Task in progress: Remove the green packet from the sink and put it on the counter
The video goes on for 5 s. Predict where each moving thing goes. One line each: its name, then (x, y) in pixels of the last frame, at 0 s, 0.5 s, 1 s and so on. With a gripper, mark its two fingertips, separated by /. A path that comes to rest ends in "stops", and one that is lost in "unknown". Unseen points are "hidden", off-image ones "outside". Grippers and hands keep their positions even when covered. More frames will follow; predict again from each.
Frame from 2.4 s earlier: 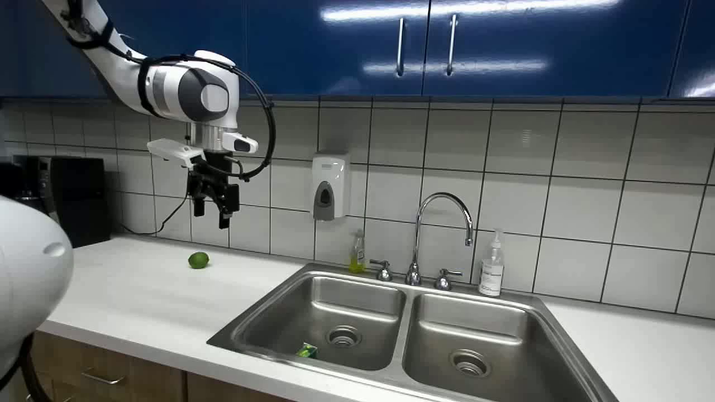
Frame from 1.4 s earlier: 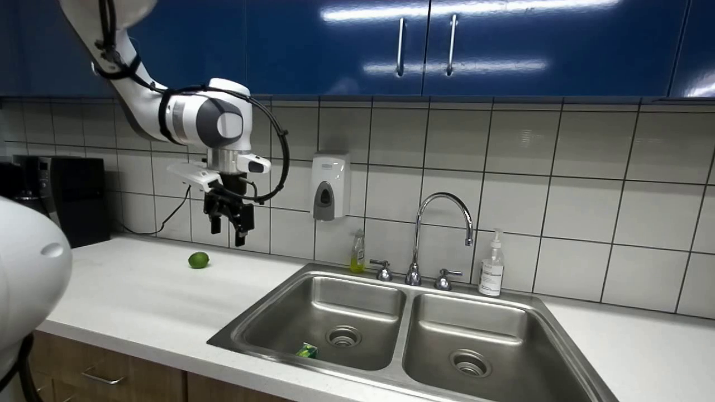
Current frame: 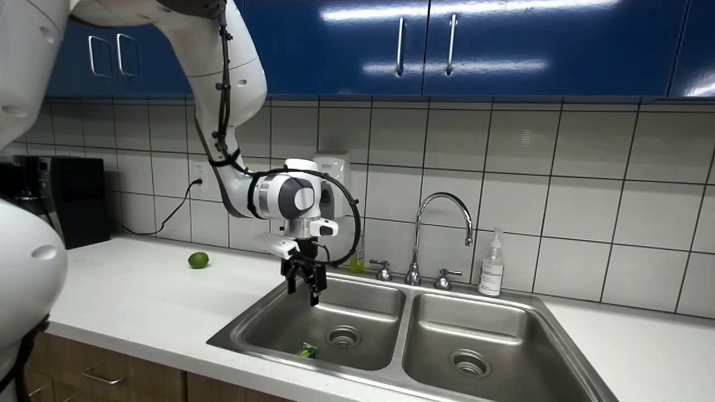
gripper: (315, 305)/(292, 295) (315, 322)/(291, 311) (313, 337)/(289, 327) (308, 348)/(283, 338) (308, 353)/(283, 343) (308, 353)/(283, 343) (308, 353)/(283, 344) (308, 361)/(283, 351) (307, 363)/(282, 353) (303, 368)/(283, 360) (299, 369)/(288, 364)

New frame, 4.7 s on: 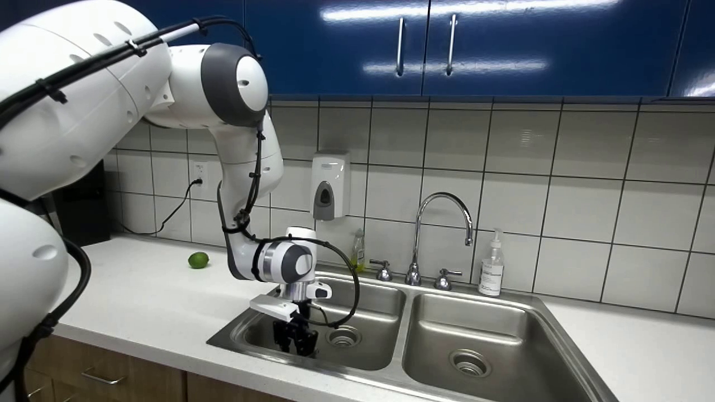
green snack packet: (301, 357) (302, 356) (303, 354) (306, 347) (309, 336) (310, 325) (310, 313) (298, 307) (273, 303) (247, 302) (221, 303)
gripper: (301, 369)/(285, 363) (299, 368)/(288, 364) (302, 363)/(291, 358) (307, 353)/(297, 349) (312, 342)/(301, 338) (313, 327)/(302, 324) (314, 315)/(303, 313) (302, 310)/(291, 309) (277, 306)/(264, 306) (252, 306)/(238, 306) (227, 306)/(213, 306)

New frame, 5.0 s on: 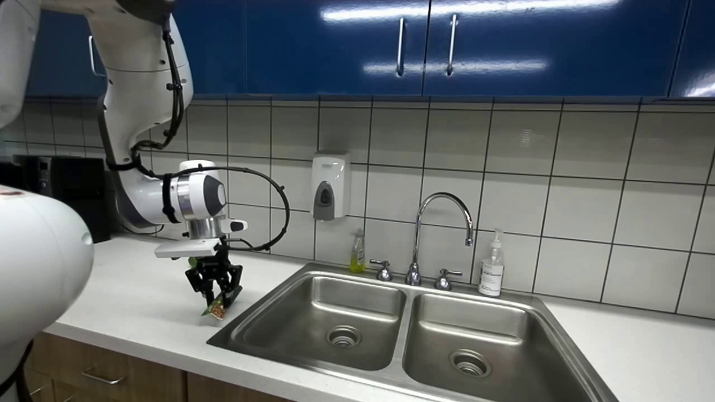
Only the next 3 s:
green snack packet: (221, 303) (206, 306) (191, 310) (185, 312) stops
gripper: (227, 306)/(213, 306) (201, 310)/(185, 311) (194, 311)/(172, 313) (201, 303)/(166, 307) (207, 292)/(173, 294) (237, 287)/(206, 287) (259, 299)/(230, 296)

